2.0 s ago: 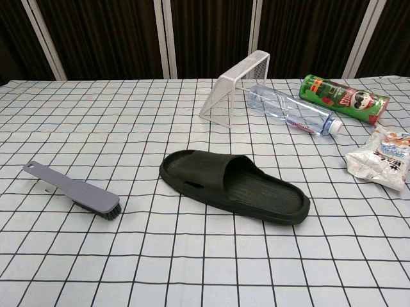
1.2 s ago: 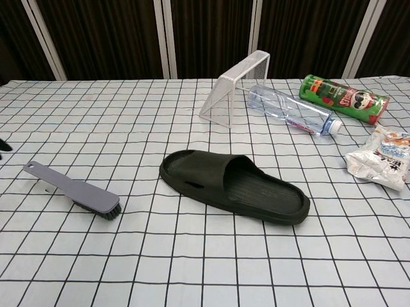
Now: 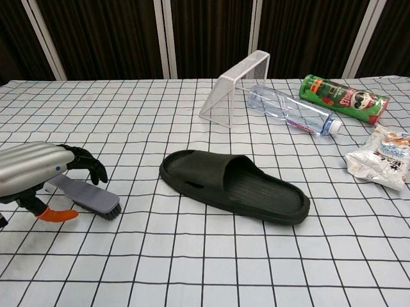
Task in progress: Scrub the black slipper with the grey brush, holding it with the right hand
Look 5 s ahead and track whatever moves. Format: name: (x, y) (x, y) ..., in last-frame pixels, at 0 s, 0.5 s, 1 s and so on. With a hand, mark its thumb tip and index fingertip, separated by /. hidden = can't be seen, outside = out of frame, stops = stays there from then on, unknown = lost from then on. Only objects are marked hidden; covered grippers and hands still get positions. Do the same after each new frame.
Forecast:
grey brush: (76, 191) (74, 193) (71, 197) (67, 191) (70, 168) (91, 140) (120, 127) (144, 128) (165, 134) (179, 147) (181, 148)
left robot hand: (78, 214)/(96, 184) (82, 213)/(94, 189) (83, 212)/(90, 191) (82, 205)/(88, 185) (87, 180)/(90, 161) (108, 149)/(110, 132) (136, 136)/(138, 120) (160, 135)/(161, 120) (181, 140)/(182, 126) (194, 152)/(195, 138) (197, 153)/(197, 140)
right robot hand: outside outside outside outside outside outside (333, 256)/(291, 200) (301, 256)/(262, 202) (295, 258)/(257, 204) (294, 268)/(253, 215) (289, 278)/(247, 224)

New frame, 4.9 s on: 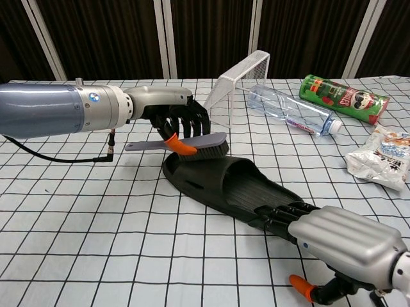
grey brush: (181, 146) (180, 153) (152, 166) (183, 152) (197, 149) (180, 158) (140, 156) (109, 143) (71, 158) (51, 187) (57, 195)
black slipper: (234, 193) (236, 196) (236, 197) (240, 199) stops
left robot hand: (197, 152)/(197, 138) (196, 159)/(198, 145) (169, 170)/(172, 153) (198, 156)/(198, 139) (214, 153)/(212, 136) (199, 166)/(199, 148) (167, 168)/(167, 152) (140, 158)/(141, 139) (93, 172)/(96, 167) (71, 204)/(81, 190) (84, 215)/(97, 185)
right robot hand: (290, 278)/(248, 223) (287, 279)/(245, 225) (284, 282)/(242, 228) (285, 284)/(243, 230) (287, 286)/(244, 231) (287, 285)/(245, 230) (286, 285)/(244, 230) (310, 263)/(266, 206) (385, 221)/(336, 155) (409, 220)/(363, 150) (409, 223)/(369, 152)

